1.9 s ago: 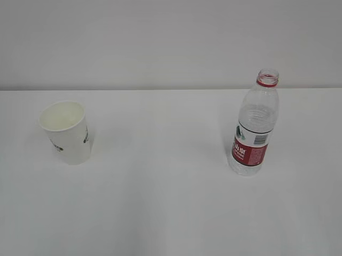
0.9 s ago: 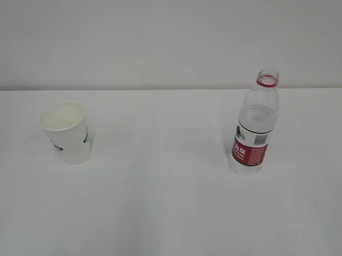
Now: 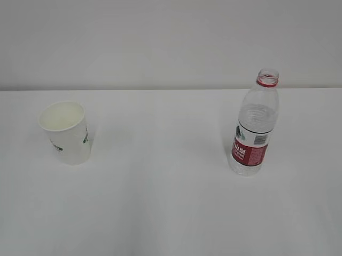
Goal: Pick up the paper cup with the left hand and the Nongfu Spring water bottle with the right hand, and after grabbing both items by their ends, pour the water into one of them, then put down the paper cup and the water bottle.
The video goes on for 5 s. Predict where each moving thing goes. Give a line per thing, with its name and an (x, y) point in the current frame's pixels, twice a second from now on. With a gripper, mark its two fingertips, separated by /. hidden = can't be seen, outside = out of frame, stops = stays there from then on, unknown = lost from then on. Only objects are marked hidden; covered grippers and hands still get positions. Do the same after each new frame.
robot's left gripper: outside outside outside outside outside outside outside outside outside outside/(7, 99) outside/(22, 128)
robot's right gripper: outside outside outside outside outside outside outside outside outside (331, 87)/outside (305, 112)/(338, 106)

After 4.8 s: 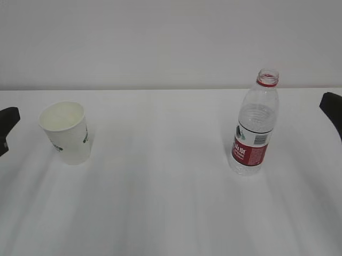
robot's left gripper: outside/(15, 111) (7, 135)/(29, 139) (24, 150)/(45, 155) (30, 164)/(50, 169) (35, 165)/(54, 171) stops
robot's right gripper: (325, 103)/outside (295, 125)/(326, 119) (282, 144)/(311, 137) (272, 157)/(299, 151) (268, 160)/(294, 154) (278, 166)/(306, 161) (277, 168)/(304, 163) (267, 160)/(297, 153) (254, 157)/(282, 149) (247, 156)/(273, 146) (244, 147)/(269, 136)

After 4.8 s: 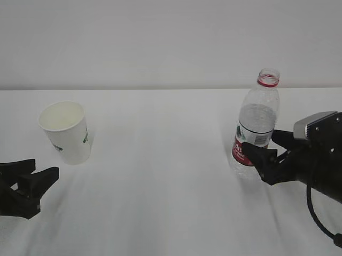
clear water bottle with red label: (255, 125) (255, 125) (255, 125) (256, 124) (257, 123) (258, 123) (260, 118) (268, 107) (273, 101) (277, 98) (278, 97)
robot's right gripper: (245, 148)/(271, 137) (242, 147)/(268, 136) (240, 147)/(264, 137) (236, 142)/(261, 132) (238, 140)/(257, 132) (239, 139)/(256, 132) (240, 139)/(257, 132) (247, 128)/(265, 120) (253, 120)/(272, 111) (254, 120)/(273, 111) (255, 121)/(274, 110)

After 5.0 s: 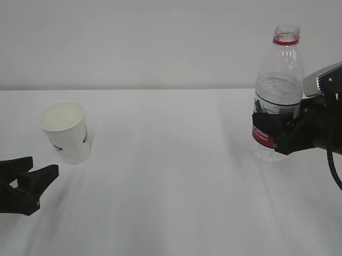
robot's left gripper: (33, 163)/(54, 170) (38, 162)/(65, 169) (41, 158)/(69, 164) (42, 157)/(69, 163) (45, 145)/(73, 151) (43, 147)/(73, 152) (43, 156)/(73, 160) (51, 150)/(79, 154) (57, 148)/(85, 152) (60, 151)/(87, 155) (62, 141)/(89, 145)

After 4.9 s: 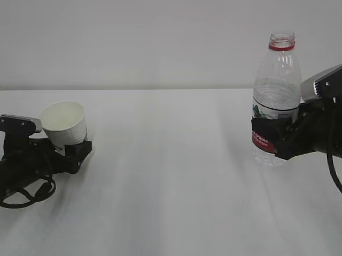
white paper cup: (66, 133) (66, 131) (67, 131) (74, 133) (87, 141) (102, 147) (123, 156) (140, 167) (151, 174) (170, 160) (190, 171)
clear water bottle with red label: (276, 102) (276, 102) (276, 103) (276, 103) (276, 103) (276, 103) (277, 104) (277, 105) (282, 98) (289, 95) (296, 92)
robot's left gripper: (62, 142)/(89, 146) (63, 137)/(88, 141) (64, 137)/(87, 141) (74, 140)/(94, 145) (89, 146)/(107, 155) (102, 148)/(118, 160) (126, 158)/(141, 174) (147, 172)/(160, 190) (156, 177)/(169, 198) (175, 163)/(185, 183) (204, 178)/(214, 204)
robot's right gripper: (255, 125)/(273, 114) (255, 125)/(273, 114) (255, 126)/(274, 115) (256, 126)/(274, 115) (256, 126)/(274, 115) (256, 126)/(274, 115) (256, 126)/(274, 115) (256, 127)/(275, 116) (260, 122)/(279, 111) (267, 121)/(287, 110) (270, 122)/(290, 112)

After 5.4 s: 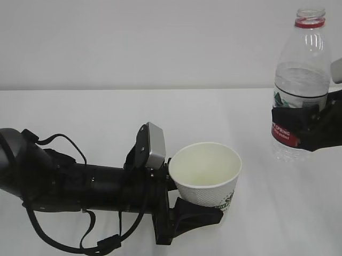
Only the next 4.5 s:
white paper cup: (205, 182) (206, 183) (211, 195) (215, 202) (216, 203) (216, 202) (216, 202) (217, 201) stops
clear water bottle with red label: (301, 89) (312, 96) (316, 105) (315, 107) (314, 108) (313, 108) (312, 108) (309, 109) (304, 111) (301, 113)
robot's left gripper: (209, 186)/(218, 214) (209, 188)/(219, 217) (213, 198)/(221, 228) (219, 205)/(226, 237) (219, 205)/(226, 237) (219, 205)/(226, 237) (219, 205)/(226, 236) (219, 205)/(226, 236) (222, 203)/(229, 235) (224, 205)/(230, 238)
robot's right gripper: (276, 115)/(297, 105) (285, 123)/(308, 113) (290, 132)/(313, 120) (291, 133)/(313, 119) (291, 135)/(313, 117) (291, 135)/(313, 117) (291, 135)/(313, 117) (293, 137)/(312, 115) (294, 139)/(310, 113) (295, 140)/(309, 112)

